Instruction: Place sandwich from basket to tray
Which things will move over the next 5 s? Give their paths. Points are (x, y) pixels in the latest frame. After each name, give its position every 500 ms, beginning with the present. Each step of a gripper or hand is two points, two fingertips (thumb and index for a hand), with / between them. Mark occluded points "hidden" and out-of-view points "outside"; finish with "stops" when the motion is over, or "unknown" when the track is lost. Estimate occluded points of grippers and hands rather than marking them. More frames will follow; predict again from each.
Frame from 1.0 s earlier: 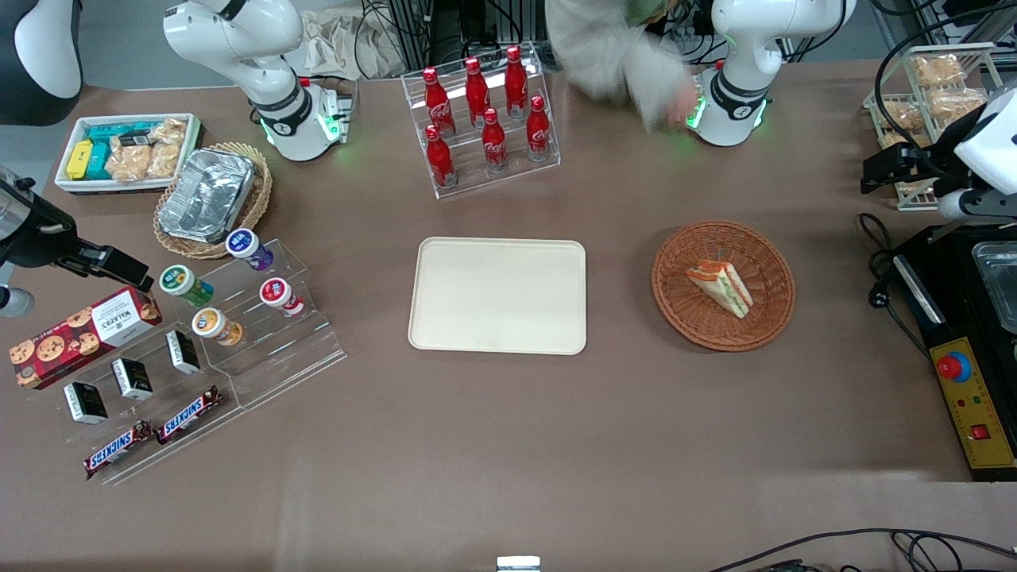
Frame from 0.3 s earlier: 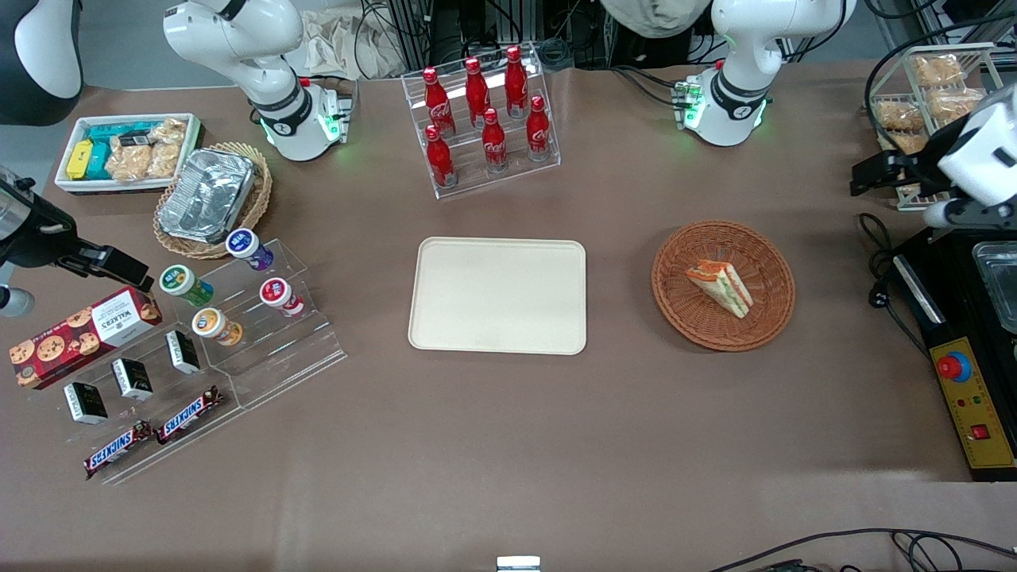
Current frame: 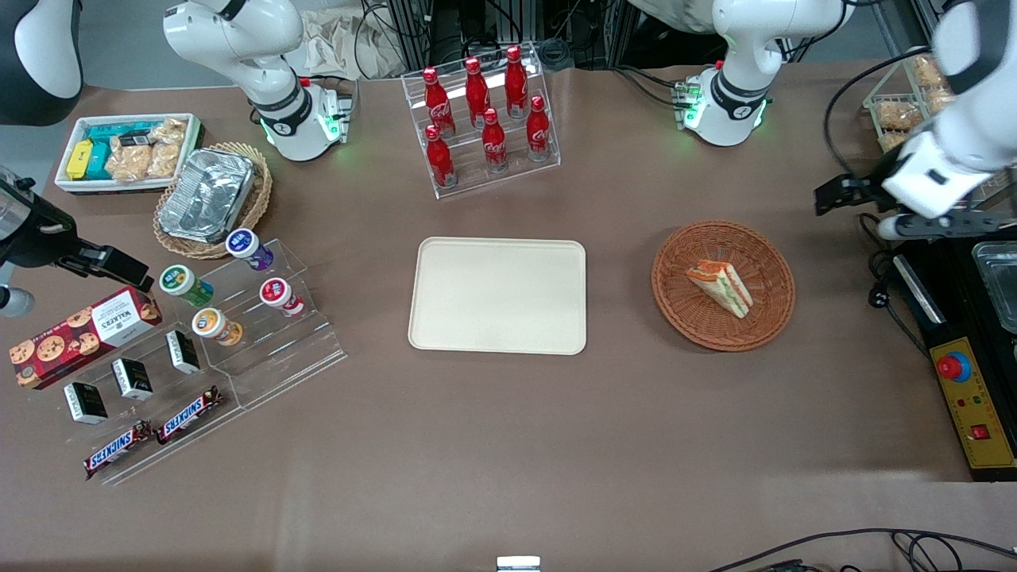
wrapped triangular sandwich: (721, 288) (721, 288) (721, 288) (721, 288) (721, 288) (732, 275) (751, 256) (776, 239) (774, 230) (722, 233) (680, 256)
human hand: outside outside outside outside outside outside outside outside (499, 8)/(503, 16) (492, 16)/(492, 26) (480, 8)/(476, 17)
gripper: (819, 210)/(875, 207) (757, 234)/(802, 219) (732, 276)/(764, 252) (712, 296)/(740, 269) (711, 293)/(733, 271) (726, 271)/(735, 262) (763, 249)/(769, 244) (793, 225)/(800, 220) (777, 224)/(785, 219) (717, 224)/(725, 221) (685, 241)/(693, 238)

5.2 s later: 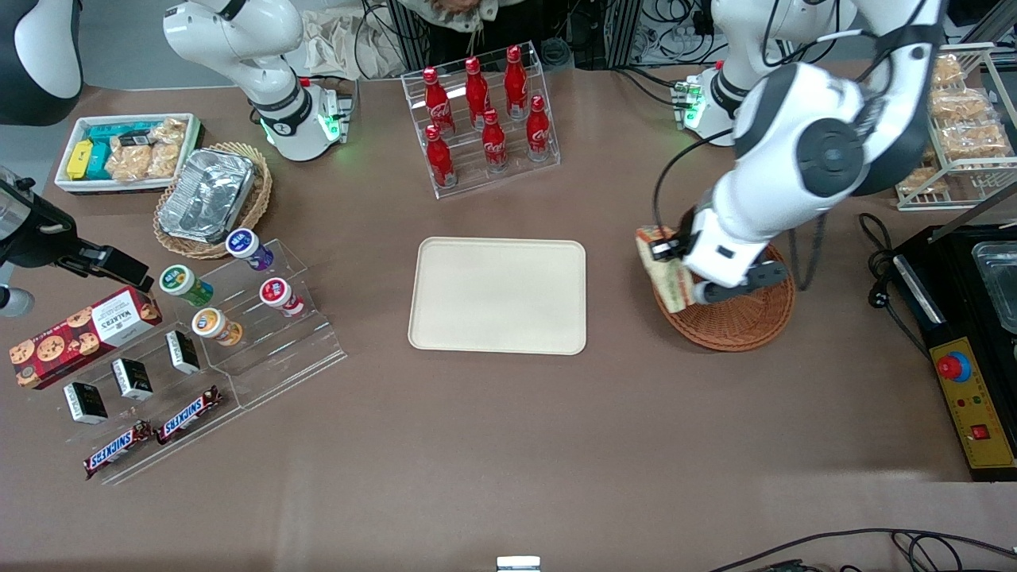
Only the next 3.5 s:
wrapped triangular sandwich: (666, 268) (626, 285) (586, 302) (564, 311) stops
human hand: (472, 3)/(467, 11) outside outside outside outside (636, 6)/(631, 18) outside outside
gripper: (662, 257)/(670, 255) (615, 271)/(623, 270) (569, 280)/(576, 281) (550, 291)/(557, 292) (559, 297)/(583, 301) (612, 281)/(663, 278) (714, 281)/(769, 264) (838, 226)/(904, 216)

